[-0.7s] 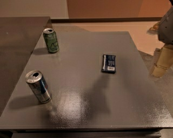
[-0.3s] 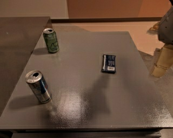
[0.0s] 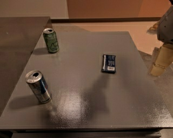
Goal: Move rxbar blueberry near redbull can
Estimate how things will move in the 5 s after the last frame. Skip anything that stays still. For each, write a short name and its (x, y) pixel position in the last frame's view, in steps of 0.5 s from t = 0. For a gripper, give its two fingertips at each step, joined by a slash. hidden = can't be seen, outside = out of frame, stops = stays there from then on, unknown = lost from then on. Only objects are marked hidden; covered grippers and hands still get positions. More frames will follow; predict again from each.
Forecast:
robot gripper: (152, 78)/(148, 32) (134, 74)/(143, 35) (120, 69)/(136, 38) (108, 66)/(130, 42) (101, 64)/(131, 45) (99, 64)/(132, 48) (97, 66)/(130, 51) (96, 68)/(128, 54) (98, 70)/(123, 59) (101, 70)/(118, 63) (105, 68)/(114, 62)

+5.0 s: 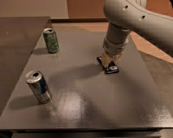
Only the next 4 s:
dark blue snack bar: (108, 64) (107, 63) (101, 67) (92, 74) (84, 84) (78, 90) (73, 96) (71, 98) (71, 100)
robot gripper: (105, 68)/(114, 62) (105, 67)/(112, 61) (100, 71)/(105, 65) (93, 80)/(96, 72) (86, 91)/(90, 82) (81, 98)/(85, 89) (76, 104)/(80, 95) (72, 105)/(76, 96) (70, 108)/(74, 96)

